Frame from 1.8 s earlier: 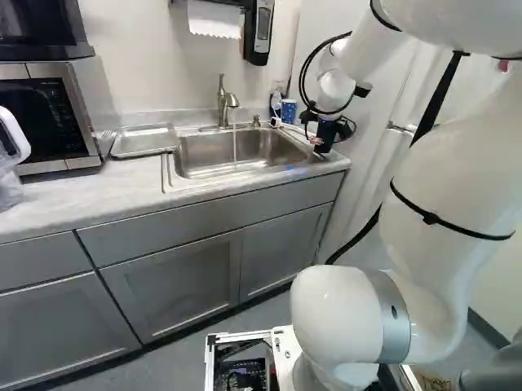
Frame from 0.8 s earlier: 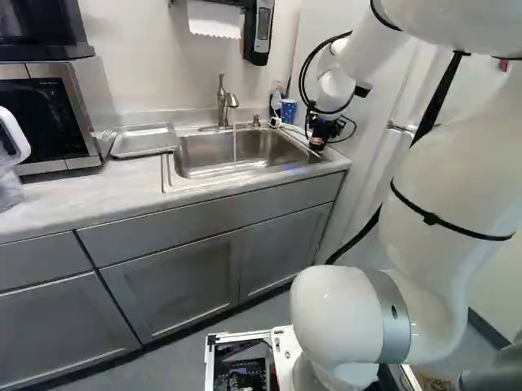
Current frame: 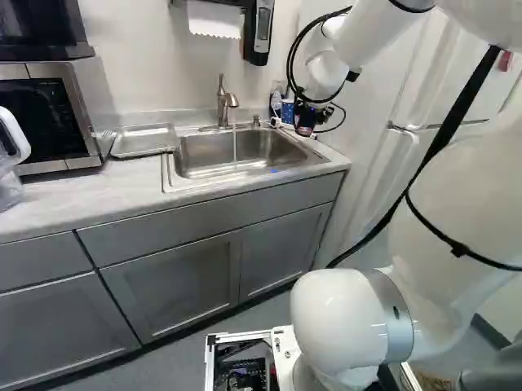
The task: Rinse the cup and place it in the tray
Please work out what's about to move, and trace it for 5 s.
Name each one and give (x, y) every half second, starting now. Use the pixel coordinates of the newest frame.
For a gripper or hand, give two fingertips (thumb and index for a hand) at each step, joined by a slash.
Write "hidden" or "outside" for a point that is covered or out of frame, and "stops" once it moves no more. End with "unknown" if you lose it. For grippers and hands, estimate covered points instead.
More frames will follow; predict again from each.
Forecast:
dark blue cup: (306, 120) (297, 122) (291, 129) (282, 132) (282, 132) (280, 132) (272, 134) (265, 135) (258, 136) (250, 138) (242, 141)
robot gripper: (298, 111)/(316, 113) (289, 113)/(308, 116) (282, 120)/(301, 122) (273, 123)/(292, 125) (273, 123)/(292, 125) (271, 124)/(290, 125) (263, 126)/(282, 128) (256, 127)/(275, 129) (248, 128)/(268, 130) (240, 130)/(261, 132) (231, 134)/(252, 134)

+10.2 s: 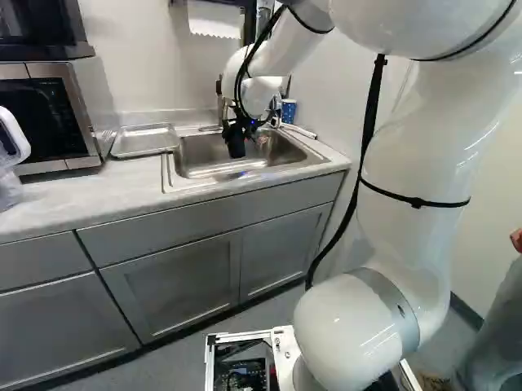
dark blue cup: (235, 140) (235, 140) (235, 140) (235, 140) (235, 140) (235, 140) (235, 140) (229, 142) (217, 140) (210, 131) (207, 122)
robot gripper: (223, 134)/(245, 131) (223, 134)/(245, 131) (223, 134)/(245, 131) (223, 134)/(245, 131) (223, 134)/(245, 131) (223, 134)/(245, 131) (223, 134)/(245, 131) (218, 137)/(239, 133) (205, 135)/(227, 131) (197, 126)/(219, 122) (195, 115)/(217, 112)
human hand: (520, 239)/(519, 250) (520, 235)/(518, 246) (520, 231)/(517, 241) (520, 227)/(518, 237) (520, 224)/(519, 233) (520, 220)/(520, 229) (520, 218)/(520, 228) (520, 220)/(520, 230) stops

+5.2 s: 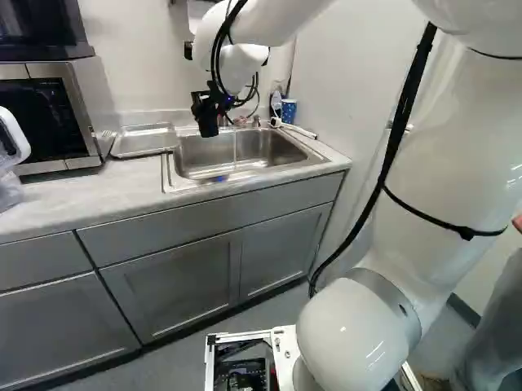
dark blue cup: (206, 117) (200, 108) (196, 103) stops
robot gripper: (194, 111)/(217, 108) (188, 101)/(211, 98) (185, 94)/(207, 93) (185, 93)/(208, 94) (186, 91)/(208, 96) (188, 89)/(210, 99) (192, 88)/(209, 103) (197, 86)/(208, 107) (200, 87)/(207, 109) (203, 88)/(205, 110) (206, 90)/(204, 113)
human hand: (520, 223)/(520, 233) (520, 227)/(520, 236) (520, 230)/(520, 238) (520, 231)/(520, 240) (520, 232)/(520, 241) (520, 237)/(519, 247) (520, 258)/(519, 269) (520, 267)/(520, 280) stops

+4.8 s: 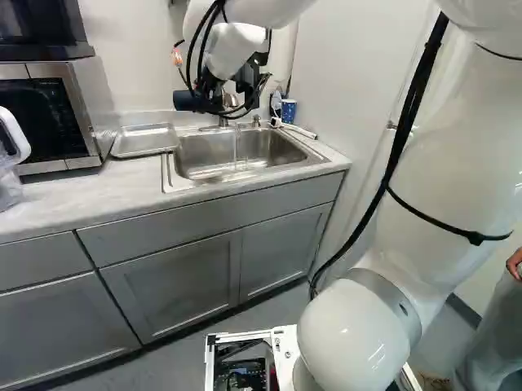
robot gripper: (205, 89)/(205, 112) (208, 91)/(204, 113) (210, 92)/(202, 114) (208, 91)/(203, 113) (205, 89)/(205, 112) (201, 87)/(206, 109) (198, 86)/(207, 108) (195, 87)/(208, 105) (191, 88)/(209, 102) (187, 89)/(209, 98) (185, 91)/(208, 95)

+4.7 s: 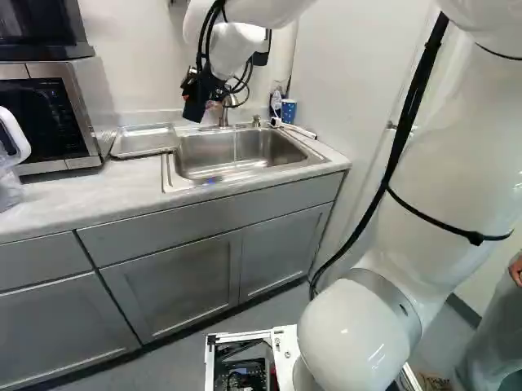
dark blue cup: (196, 102) (196, 102) (197, 102) (190, 99) (176, 96) (163, 97) (151, 100) (143, 108) (145, 116) (146, 121) (147, 126)
robot gripper: (186, 90)/(209, 96) (185, 92)/(208, 94) (184, 93)/(207, 92) (177, 90)/(200, 90) (163, 87)/(187, 86) (150, 89)/(174, 87) (137, 95)/(162, 91) (129, 103)/(153, 99) (131, 112)/(156, 108) (128, 117)/(160, 112) (124, 122)/(165, 116)
human hand: (520, 272)/(520, 285) (520, 270)/(519, 284) (520, 267)/(517, 281) (520, 267)/(518, 282) (520, 271)/(520, 284) (520, 273)/(520, 285) (520, 274)/(520, 285) (520, 273)/(520, 285) (520, 272)/(520, 285) (520, 267)/(520, 280) (519, 261)/(520, 274)

